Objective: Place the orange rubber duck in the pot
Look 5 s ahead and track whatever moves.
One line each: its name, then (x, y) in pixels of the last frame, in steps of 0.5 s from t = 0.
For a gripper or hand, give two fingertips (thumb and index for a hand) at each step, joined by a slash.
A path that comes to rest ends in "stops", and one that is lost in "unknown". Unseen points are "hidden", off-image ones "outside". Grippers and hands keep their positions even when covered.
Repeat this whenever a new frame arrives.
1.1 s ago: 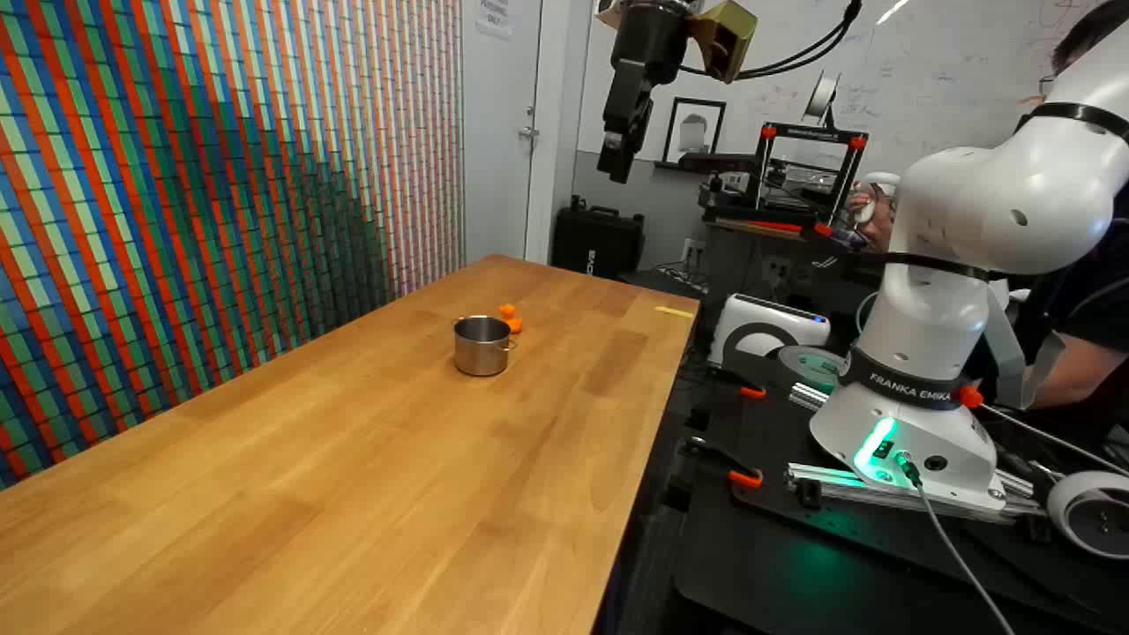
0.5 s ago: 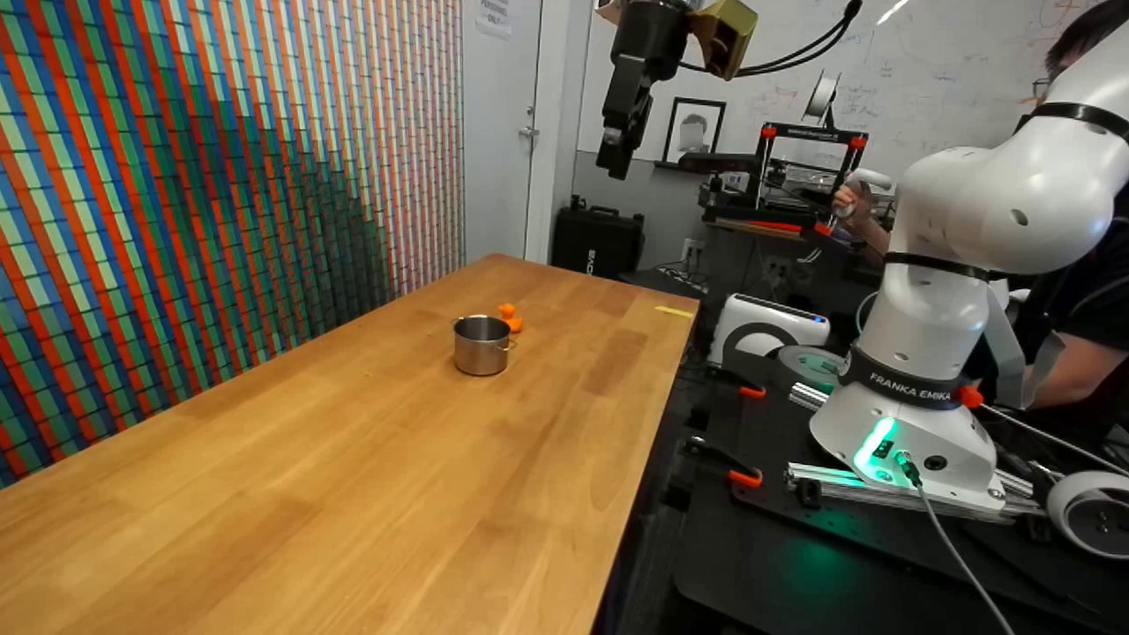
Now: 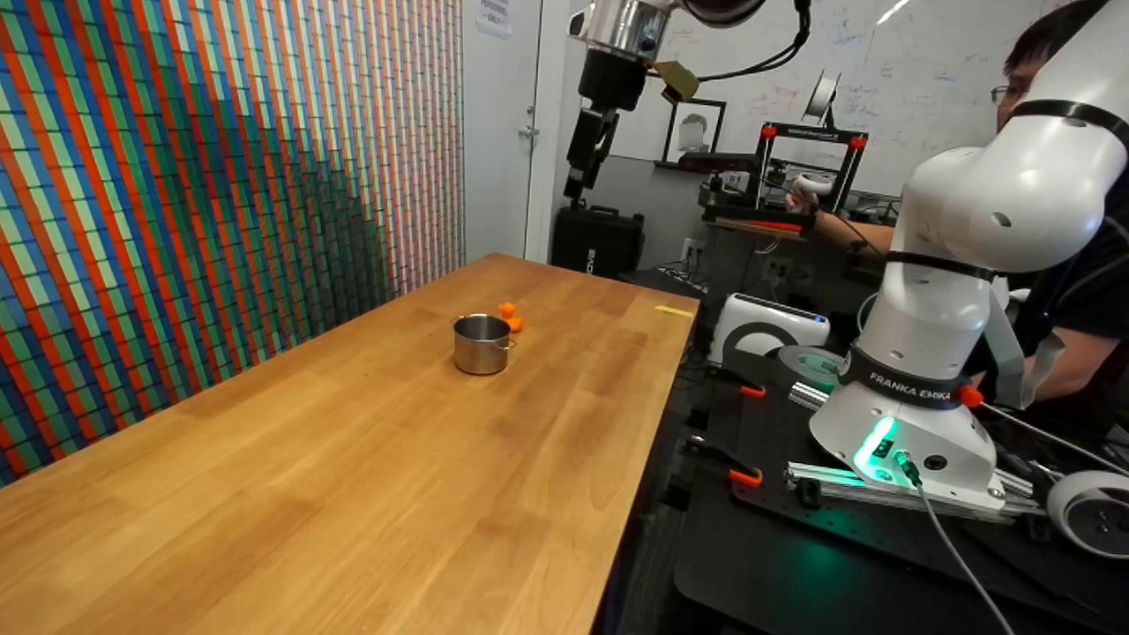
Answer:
orange rubber duck: (510, 319) (510, 319) (510, 319) (510, 319) (510, 319) (510, 319) (512, 315) (503, 307) (488, 311) (472, 315) (463, 316)
operator's hand: (797, 189)/(787, 199) (771, 208)/(757, 217) (745, 225)/(729, 234) (724, 229)/(710, 239) (722, 232)/(708, 243) (727, 231)/(713, 241) (736, 223)/(722, 233) (750, 202)/(734, 210) (749, 208)/(733, 217) (748, 214)/(733, 223) (748, 219)/(732, 228)
gripper: (584, 188)/(571, 199) (577, 215)/(561, 233) (561, 253)/(541, 270) (540, 294)/(519, 311) (516, 313)/(493, 330) (518, 315)/(498, 329) (519, 314)/(507, 321) (508, 307)/(495, 312) (476, 293)/(461, 296) (459, 308)/(443, 311) (465, 322)/(449, 326)

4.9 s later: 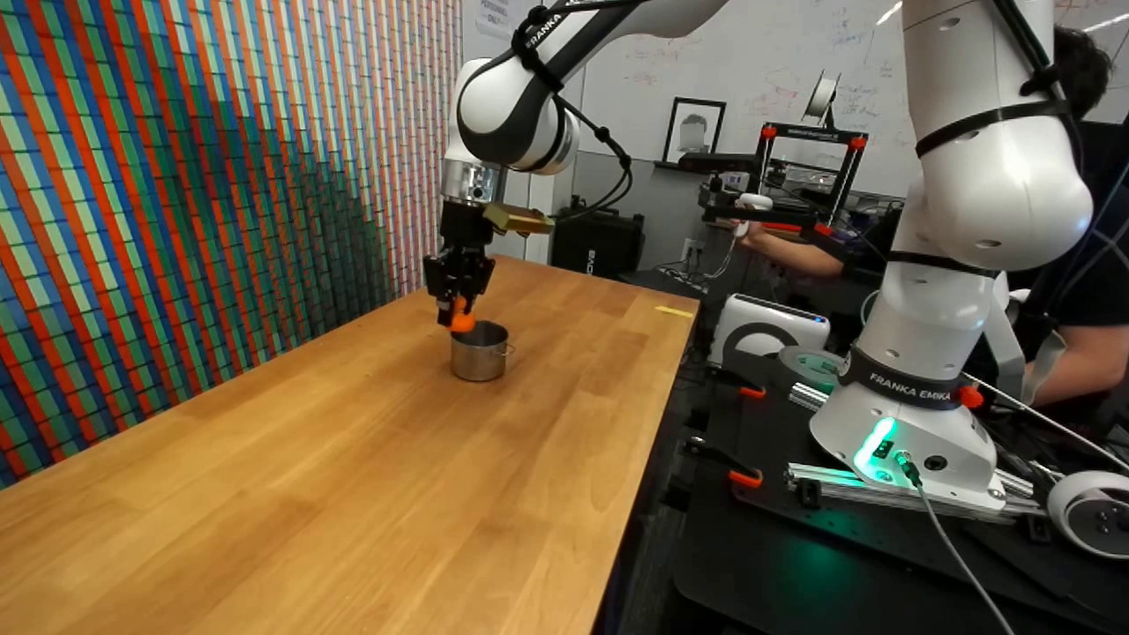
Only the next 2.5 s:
orange rubber duck: (460, 317) (472, 316) (482, 347) stops
operator's hand: (748, 219)/(732, 228) (749, 218)/(733, 227) (764, 180)/(750, 190) (790, 182)/(774, 193) (817, 184)/(798, 196) (838, 185)/(817, 198)
gripper: (462, 322)/(446, 325) (473, 318)/(458, 323) (482, 295)/(450, 303) (490, 233)/(462, 242) (522, 204)/(497, 211) (532, 201)/(508, 208)

